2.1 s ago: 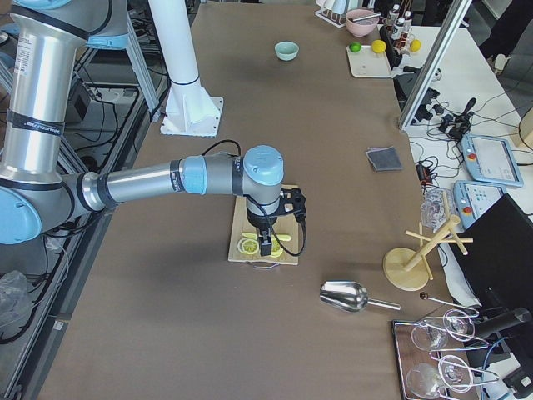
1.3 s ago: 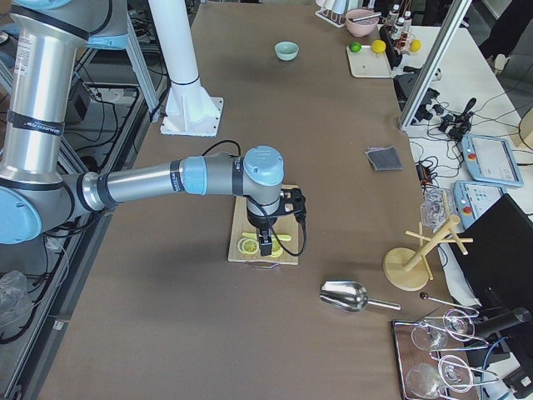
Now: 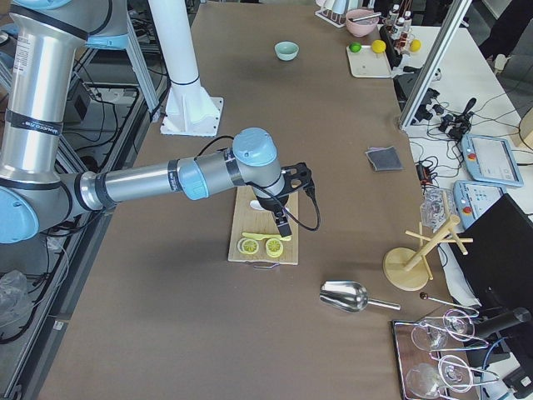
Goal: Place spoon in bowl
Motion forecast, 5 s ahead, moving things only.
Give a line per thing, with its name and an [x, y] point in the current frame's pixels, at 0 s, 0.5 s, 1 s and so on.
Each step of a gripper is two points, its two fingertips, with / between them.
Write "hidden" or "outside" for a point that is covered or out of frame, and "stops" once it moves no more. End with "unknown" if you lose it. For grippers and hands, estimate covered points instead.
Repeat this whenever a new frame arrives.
light green bowl: [286, 51] [286, 51] [286, 51] [286, 51] [286, 52] [287, 53] [291, 56] [297, 68] [290, 92] [285, 111] [284, 112]
robot's left gripper: outside outside [303, 9]/[298, 13] [296, 35]/[292, 39] [289, 48]/[286, 51] [288, 52]/[288, 52] [294, 55]/[294, 55] [300, 68]/[300, 68] [291, 99]/[291, 99] [285, 109]/[285, 110] [288, 98]/[287, 101]
robot's right gripper: [278, 207]/[287, 233] [289, 193]/[292, 219] [291, 190]/[291, 212] [291, 187]/[290, 208] stops

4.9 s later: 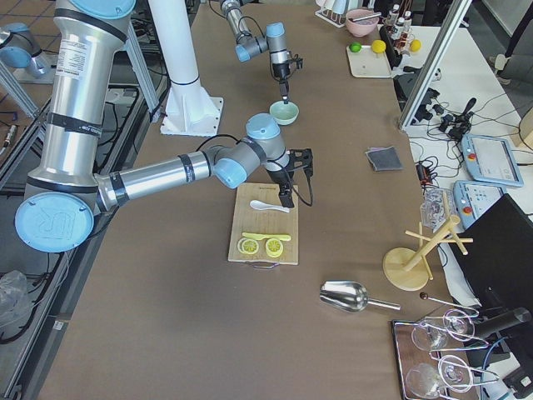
white spoon: [267, 207] [267, 207] [267, 207] [267, 207] [267, 207] [268, 206] [268, 206] [268, 205] [273, 186] [280, 154] [285, 125]
robot's left gripper: [287, 102]/[286, 105] [298, 65]/[297, 68] [306, 23]/[302, 27] [308, 3]/[302, 8] stops
robot's right gripper: [291, 185]/[292, 206] [290, 185]/[291, 207] [287, 187]/[287, 208] [279, 194]/[279, 214] [273, 198]/[271, 214] [272, 200]/[270, 214] [275, 201]/[273, 211] [275, 205]/[275, 208] [281, 190]/[281, 193] [293, 156]/[292, 158] [289, 121]/[287, 124]

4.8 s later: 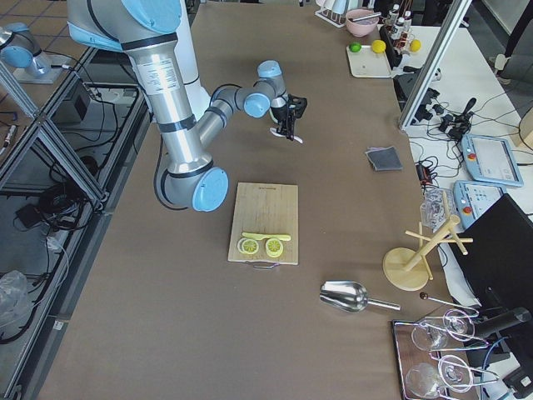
white spoon: [285, 135] [286, 113] [287, 112] [287, 114] [288, 116] hidden hidden hidden [288, 117] stops
robot's left gripper: [307, 2]/[301, 7] [307, 3]/[301, 7] [307, 3]/[301, 7] [307, 3]/[301, 7] [305, 3]/[300, 7] outside outside outside outside outside outside
robot's right gripper: [291, 136]/[290, 138] [290, 111]/[289, 113] [291, 110]/[288, 113] [296, 99]/[288, 111] [304, 113]/[301, 127] [307, 142]/[310, 158] [293, 190]/[298, 211] [283, 225]/[289, 250] [260, 254]/[263, 284] [254, 258]/[255, 288] [254, 254]/[256, 285]

